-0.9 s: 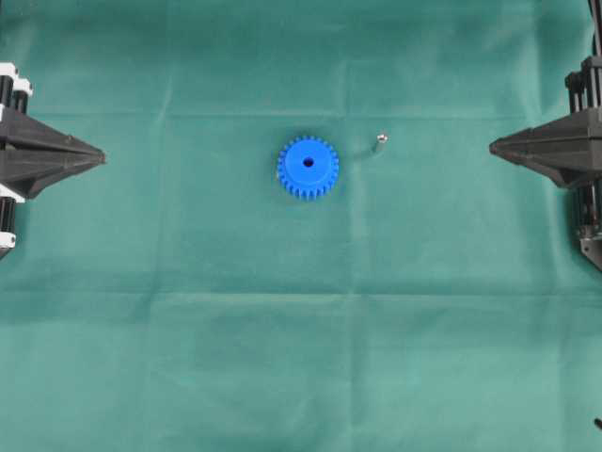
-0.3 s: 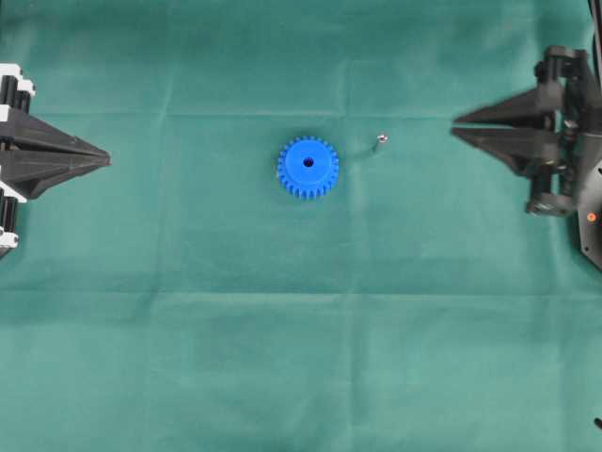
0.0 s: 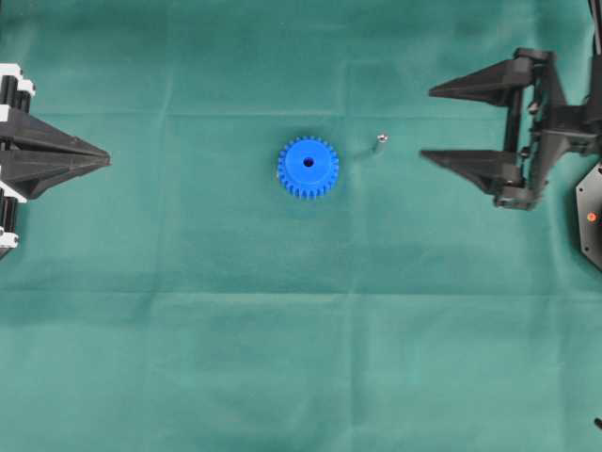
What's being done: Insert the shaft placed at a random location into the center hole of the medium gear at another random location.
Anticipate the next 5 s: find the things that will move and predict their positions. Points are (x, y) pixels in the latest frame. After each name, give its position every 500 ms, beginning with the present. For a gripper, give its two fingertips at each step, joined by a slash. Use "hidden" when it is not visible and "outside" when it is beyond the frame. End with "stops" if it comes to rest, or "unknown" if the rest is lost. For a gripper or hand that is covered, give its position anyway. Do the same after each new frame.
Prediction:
small metal shaft: (380, 143) (380, 143) (380, 143) (380, 143) (376, 137) (365, 136) (352, 136) (338, 137) (319, 144) (306, 149) (304, 153)
robot's right gripper: (415, 153)/(423, 88) (382, 149)/(395, 96) (367, 157)/(380, 111) (371, 139)/(374, 132) (368, 135)/(370, 128) (376, 116)/(378, 108) (368, 116)/(371, 108) (322, 135)/(324, 127) (302, 144)/(303, 135) (296, 144)/(297, 136) (292, 151)/(293, 143)

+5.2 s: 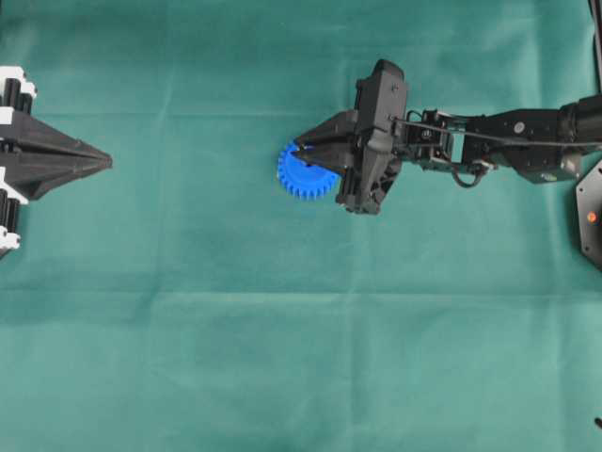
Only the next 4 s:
robot's right gripper: (290, 151)/(292, 143) (292, 150)/(293, 142) (293, 144)/(294, 136) (295, 152)/(296, 144) (294, 158)/(296, 150) (296, 162)/(297, 154) (293, 178)/(299, 140) (294, 171)/(302, 121) (324, 168)/(332, 116)

